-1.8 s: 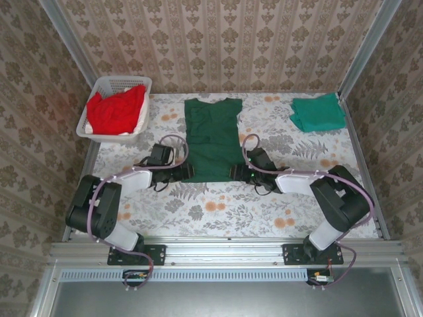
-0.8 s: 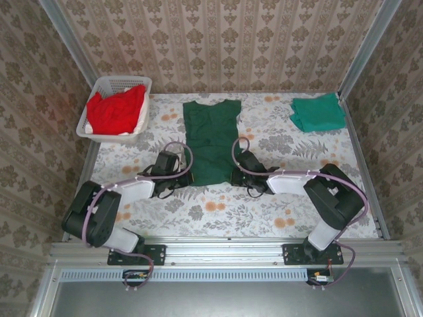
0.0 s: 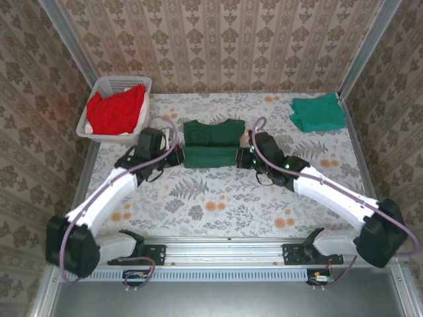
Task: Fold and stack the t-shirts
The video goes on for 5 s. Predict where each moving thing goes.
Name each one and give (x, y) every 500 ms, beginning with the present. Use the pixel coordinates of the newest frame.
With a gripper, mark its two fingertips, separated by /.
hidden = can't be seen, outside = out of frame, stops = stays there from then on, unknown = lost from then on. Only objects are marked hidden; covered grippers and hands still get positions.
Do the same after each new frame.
robot's left gripper: (181, 155)/(182, 155) (184, 130)/(184, 129) (181, 116)/(189, 113) (180, 127)/(189, 125) (191, 117)/(199, 116) (182, 123)/(197, 123) (190, 126)/(203, 126) (185, 127)/(199, 126) (190, 133)/(202, 134) (194, 153)/(205, 154) (177, 137)/(193, 135)
robot's right gripper: (240, 154)/(240, 154) (237, 132)/(237, 133) (238, 119)/(245, 122) (229, 126)/(234, 127) (226, 118)/(233, 119) (231, 121)/(242, 124) (222, 144)/(230, 145) (227, 148)/(237, 150) (226, 128)/(234, 130) (227, 125)/(238, 128) (233, 134)/(244, 137)

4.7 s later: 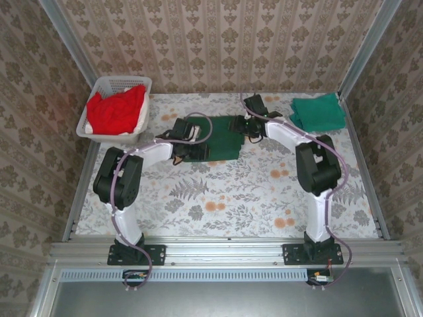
dark green t-shirt: (213, 139) (211, 139) (218, 145) (218, 146) (214, 148) (212, 149) stops
folded teal t-shirt: (318, 113) (318, 113) (318, 113) (318, 113) (318, 113) (318, 113) (318, 113) (304, 122) (287, 134) (280, 139) (280, 139)
robot's left gripper: (190, 152)/(205, 153) (182, 145)/(195, 143) (199, 168)/(216, 166) (178, 133)/(198, 131) (167, 145)/(188, 142) (176, 164)/(196, 163) (171, 161)/(191, 159) (168, 160)/(188, 157) (165, 158)/(185, 153) (175, 159)/(189, 152) (177, 158)/(184, 154)
robot's right gripper: (233, 127)/(243, 131) (230, 141)/(239, 144) (238, 138)/(250, 140) (235, 147)/(248, 148) (216, 161)/(229, 161) (274, 123)/(290, 125) (293, 116)/(309, 119) (284, 124)/(297, 127) (256, 146)/(270, 148) (237, 133)/(252, 135) (225, 136)/(236, 138)

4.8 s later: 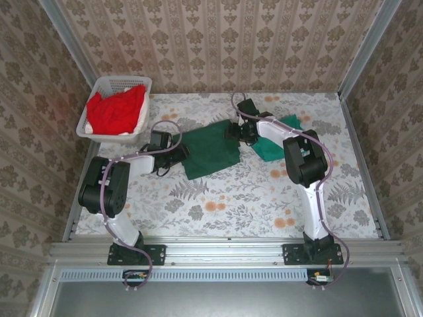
dark green t-shirt: (210, 149) (208, 149) (211, 150) (214, 152) (222, 149) (250, 134) (277, 135) (281, 132) (280, 133) (277, 134) (285, 131)
robot's left gripper: (176, 159)/(187, 153) (181, 155)/(186, 152) (186, 156)/(195, 152) (185, 159)/(194, 156) (199, 159)/(202, 158) (238, 129)/(240, 129) (267, 141)/(269, 140) (260, 137)/(262, 137) (254, 141)/(263, 142) (226, 129)/(247, 130) (181, 148)/(202, 145)
robot's right gripper: (227, 137)/(240, 139) (221, 137)/(231, 139) (226, 142)/(239, 144) (229, 147)/(243, 148) (233, 144)/(234, 144) (271, 119)/(272, 119) (296, 124)/(297, 125) (295, 117)/(296, 117) (292, 121)/(297, 124) (273, 123)/(291, 126) (261, 139)/(282, 140)

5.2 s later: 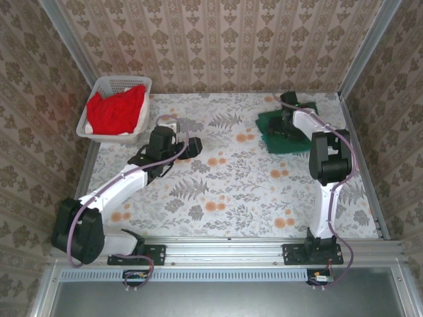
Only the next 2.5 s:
dark green t-shirt: (291, 129) (307, 115) stops
folded teal t-shirt: (291, 133) (307, 118) stops
robot's left gripper: (177, 146)/(198, 143) (175, 148)/(195, 144) (146, 150)/(170, 147) (116, 172)/(140, 169) (124, 159)/(146, 157) (127, 149)/(150, 148)
robot's right gripper: (274, 132)/(294, 136) (288, 115)/(308, 120) (297, 123)/(320, 131) (287, 154)/(311, 157) (287, 145)/(310, 147) (288, 144)/(312, 147)

